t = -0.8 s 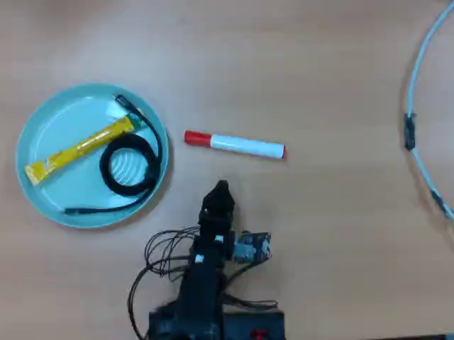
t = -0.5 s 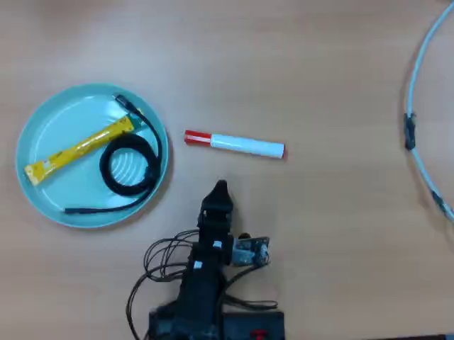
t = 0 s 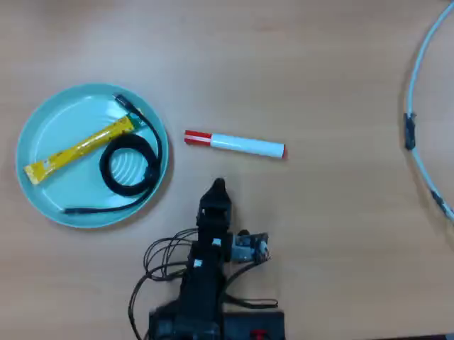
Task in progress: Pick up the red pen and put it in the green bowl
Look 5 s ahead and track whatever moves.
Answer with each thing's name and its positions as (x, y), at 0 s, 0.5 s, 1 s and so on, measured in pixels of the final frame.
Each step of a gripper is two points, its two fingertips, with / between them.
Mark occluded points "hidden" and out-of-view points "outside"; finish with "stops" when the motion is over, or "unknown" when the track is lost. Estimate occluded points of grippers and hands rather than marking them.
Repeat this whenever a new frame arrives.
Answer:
white marker pen with red cap: (235, 144) (235, 144) (235, 144) (235, 144) (235, 144) (235, 144) (235, 144) (235, 145) (231, 152) (217, 157) (172, 159)
gripper: (217, 188)/(213, 210) (199, 168)/(199, 193) (201, 136)/(197, 162) (208, 131)/(200, 154) (216, 138)/(210, 160) (229, 136)/(223, 157) (230, 137)/(224, 157) (224, 153)/(224, 155) (223, 158)/(222, 159) (212, 159)/(211, 162) (167, 156)/(166, 159)

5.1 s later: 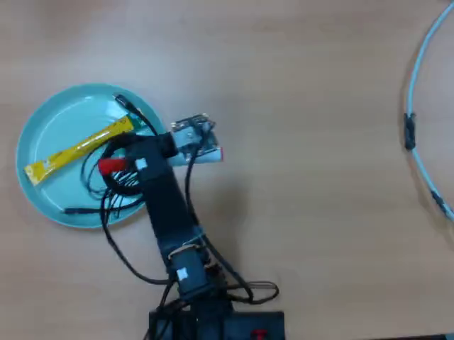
white marker pen with red cap: (161, 160) (116, 171) (84, 166) (66, 156) (64, 153) (73, 158) (78, 156) stops
gripper: (154, 160)/(154, 163) (103, 175)/(105, 177) (64, 164)/(66, 166) (46, 148)/(48, 150) (46, 147)/(48, 149) (53, 152)/(55, 155) (50, 147)/(61, 160) (57, 152)/(68, 166) (84, 151)/(95, 165) (152, 158)/(158, 173) (196, 189)/(195, 203)

